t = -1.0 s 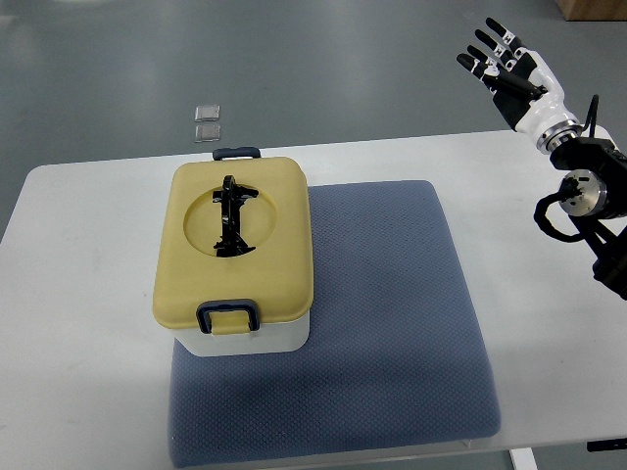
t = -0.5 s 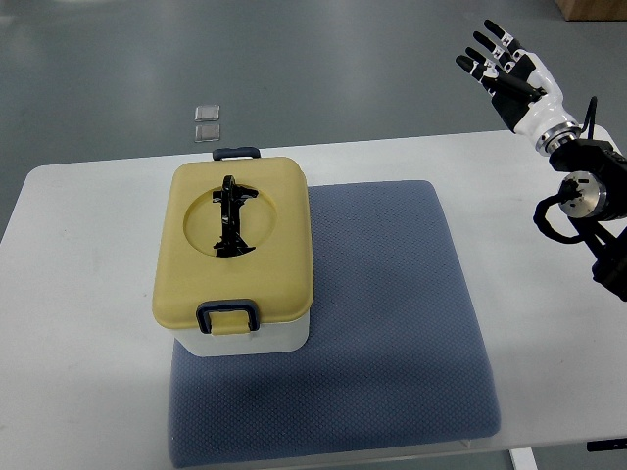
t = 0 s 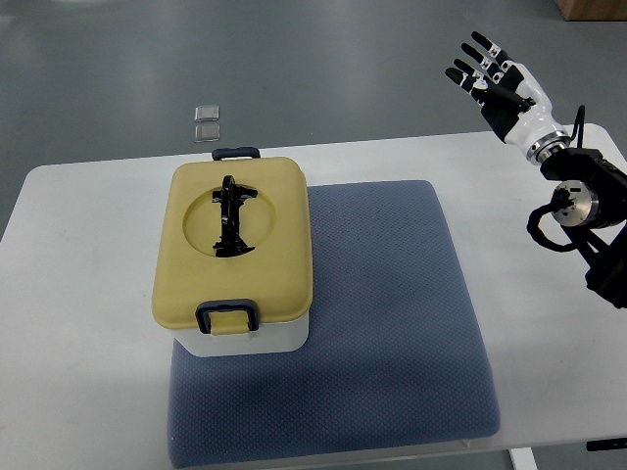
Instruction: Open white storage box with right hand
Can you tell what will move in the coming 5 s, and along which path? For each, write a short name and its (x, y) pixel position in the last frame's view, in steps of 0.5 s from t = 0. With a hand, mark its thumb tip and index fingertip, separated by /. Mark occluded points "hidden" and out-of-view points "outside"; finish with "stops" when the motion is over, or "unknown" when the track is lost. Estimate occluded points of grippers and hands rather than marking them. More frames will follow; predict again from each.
white and black robot hand: (475, 88)/(447, 71) (443, 102)/(414, 86) (424, 108)/(393, 95) (388, 121)/(355, 96) (340, 140)/(302, 78) (309, 159)/(258, 93) (291, 177)/(220, 129) (272, 197)/(187, 166) (251, 211)/(187, 204) (251, 206)/(208, 209) (243, 203)/(217, 210)

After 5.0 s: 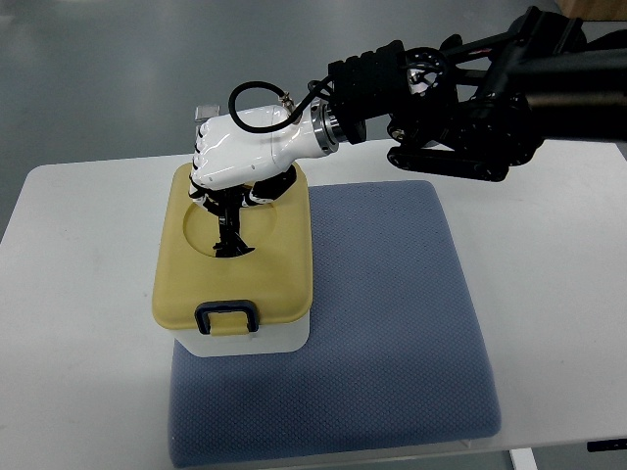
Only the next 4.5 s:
yellow lid with black handle: (234, 241) (224, 223) (295, 202) (379, 180) (402, 203) (393, 248) (384, 263) stops
white and black robot hand: (243, 203)/(218, 211) (224, 179)/(193, 186) (304, 160)/(275, 159) (399, 141)/(374, 131) (419, 167)/(390, 156) (400, 216)/(364, 207) (403, 238)/(351, 214) (404, 154)/(357, 104) (421, 96)/(383, 58) (439, 69)/(409, 57)

